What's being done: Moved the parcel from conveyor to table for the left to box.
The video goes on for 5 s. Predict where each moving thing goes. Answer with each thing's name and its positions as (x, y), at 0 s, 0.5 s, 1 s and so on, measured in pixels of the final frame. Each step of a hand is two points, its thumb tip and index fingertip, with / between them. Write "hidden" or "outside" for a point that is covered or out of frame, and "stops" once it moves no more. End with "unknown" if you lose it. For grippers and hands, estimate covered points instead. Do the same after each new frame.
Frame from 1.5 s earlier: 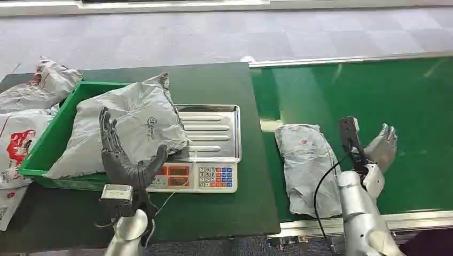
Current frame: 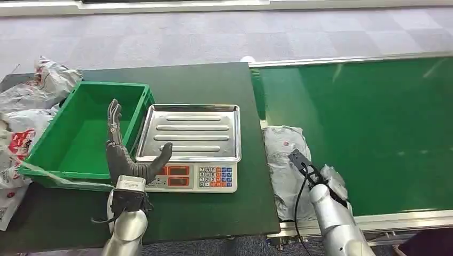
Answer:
small grey plastic parcel: (290, 173) (284, 170) (277, 167) (268, 170) (267, 166) (296, 131) (305, 100) (239, 94) (197, 111) (201, 112) (211, 114)
left robot hand: (168, 144)/(115, 100) (169, 144)/(116, 98) (170, 143)/(117, 97) (170, 143)/(117, 97) (169, 143)/(117, 98) (167, 145)/(113, 101) (162, 144)/(105, 103) (152, 136)/(84, 102) (153, 134)/(85, 101) (156, 133)/(89, 99) (161, 135)/(96, 99)
right robot hand: (302, 170)/(326, 168) (286, 169)/(306, 162) (270, 168)/(287, 156) (255, 168)/(271, 152) (248, 162)/(265, 145) (276, 136)/(300, 123) (287, 111)/(315, 101) (229, 98)/(255, 80) (187, 107)/(209, 86) (192, 109)/(214, 86) (202, 110)/(221, 87)

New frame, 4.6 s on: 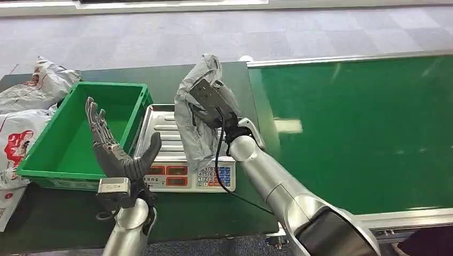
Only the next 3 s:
small grey plastic parcel: (202, 112) (213, 115) (211, 120) (205, 128) (202, 133) (204, 135) (205, 136)
left robot hand: (156, 133)/(90, 98) (162, 136)/(98, 99) (170, 136)/(114, 96) (179, 136)/(132, 94) (186, 139)/(164, 99) (193, 145)/(203, 115) (200, 147)/(213, 124)
right robot hand: (193, 109)/(214, 86) (204, 110)/(223, 88) (220, 96)/(246, 71) (239, 77)/(270, 48) (280, 69)/(336, 36) (326, 74)/(414, 39) (330, 73)/(418, 40)

